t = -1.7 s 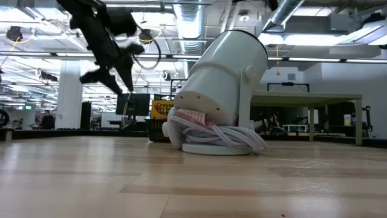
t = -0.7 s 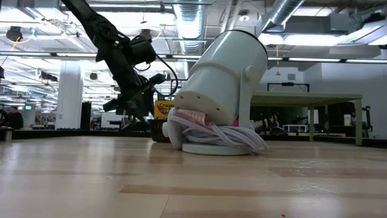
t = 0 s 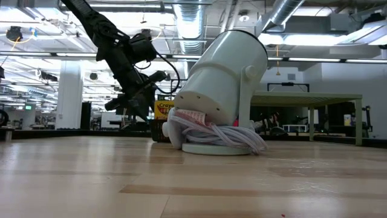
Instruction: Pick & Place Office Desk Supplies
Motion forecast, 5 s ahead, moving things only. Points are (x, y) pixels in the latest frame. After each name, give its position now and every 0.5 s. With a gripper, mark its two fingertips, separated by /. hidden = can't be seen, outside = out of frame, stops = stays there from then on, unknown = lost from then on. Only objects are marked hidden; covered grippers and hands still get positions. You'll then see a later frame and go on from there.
black plastic basket: (166, 131) (166, 131) (165, 127) (160, 119) (169, 83) (189, 62) (205, 57) (220, 54) (221, 51) stops
yellow Crayola crayon box: (167, 118) (167, 118) (166, 114) (161, 105) (166, 71) (184, 51) (200, 47) (215, 45) (215, 42) stops
robot's left gripper: (148, 121)/(157, 116) (150, 124)/(157, 120) (153, 131)/(158, 129) (153, 120)/(153, 120) (158, 89)/(158, 89) (180, 67)/(180, 67) (212, 66)/(212, 66) (214, 64)/(214, 64) (211, 64)/(211, 64) (207, 60)/(207, 60) (208, 59)/(208, 59)
robot's right gripper: outside outside outside outside outside outside outside (255, 21)/(267, 30) (237, 29)/(253, 39) (231, 34)/(247, 42) (231, 42)/(245, 48)

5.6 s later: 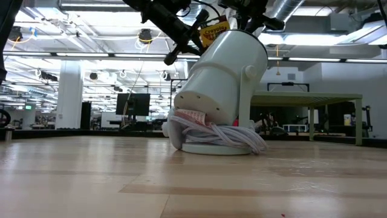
black plastic basket: (222, 49) (227, 48) (238, 51) (258, 55) (275, 63) (290, 74) (293, 77) (298, 82) stops
yellow Crayola crayon box: (216, 39) (223, 39) (233, 44) (256, 44) (275, 51) (290, 63) (288, 66) (295, 71) stops
robot's left gripper: (210, 57)/(210, 57) (197, 50)/(201, 46) (173, 32)/(178, 26) (155, 10)/(158, 2) (147, 4)/outside (150, 2)/outside (150, 2)/outside outside outside stops
robot's right gripper: (237, 45)/(238, 45) (238, 45)/(238, 46) (247, 48)/(248, 48) (265, 47)/(265, 47) (286, 46)/(286, 46) (302, 67)/(302, 67) (307, 70)/(307, 70) (314, 79)/(314, 79) (313, 81)/(316, 82) (313, 57)/(315, 58) (284, 47)/(284, 47)

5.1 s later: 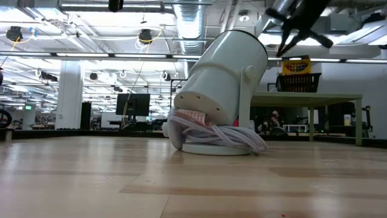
black plastic basket: (298, 83) (298, 83) (298, 83) (299, 83) (302, 83) (304, 84) (304, 84) (304, 84) (307, 84) stops
yellow Crayola crayon box: (297, 73) (297, 73) (297, 73) (298, 73) (303, 74) (307, 74) (307, 74) (307, 74) (311, 74) (314, 74) (314, 74)
robot's right gripper: (278, 56)/(278, 56) (262, 70)/(262, 70) (264, 79)/(264, 79) (275, 79)/(275, 79) (283, 79)/(283, 79) (281, 77)/(281, 77) (272, 81)/(272, 81) (278, 83)/(278, 83) (286, 82)/(286, 82) (279, 81)/(279, 81) (228, 55)/(228, 55)

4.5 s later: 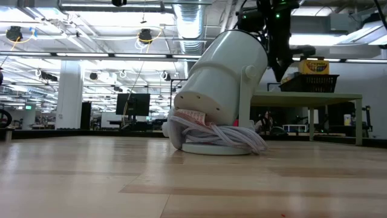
robot's right gripper: (279, 81)/(279, 81) (228, 55)/(228, 55) outside outside outside outside outside outside outside outside outside

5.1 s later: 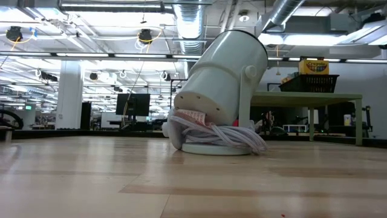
yellow plastic basket: hidden hidden (385, 48) (335, 48) (273, 47) (262, 47) (299, 32) (345, 13) (337, 10) (330, 6) hidden
white spotlight lamp with coiled cord: (220, 93) (220, 93) (220, 93) (217, 95) (213, 98) stops
round white lid with knob: (173, 128) (173, 128) (173, 128) (174, 128) (176, 128) (181, 128) stops
robot's right gripper: outside outside outside outside (246, 23)/(246, 23) (235, 32)/(235, 32) (246, 14)/(247, 14) outside outside outside outside

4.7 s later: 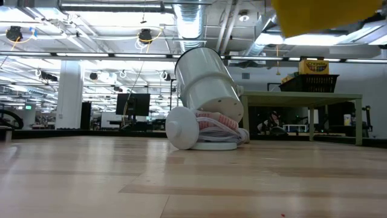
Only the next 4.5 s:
yellow plastic basket: (327, 5) hidden hidden hidden (223, 2) (230, 28) (239, 52) (248, 75) (252, 82) (253, 84)
robot's right gripper: outside outside outside outside outside (230, 16)/(230, 16) (230, 60)/(230, 60) (228, 72)/(228, 72) (231, 76)/(231, 76) (233, 85)/(233, 85)

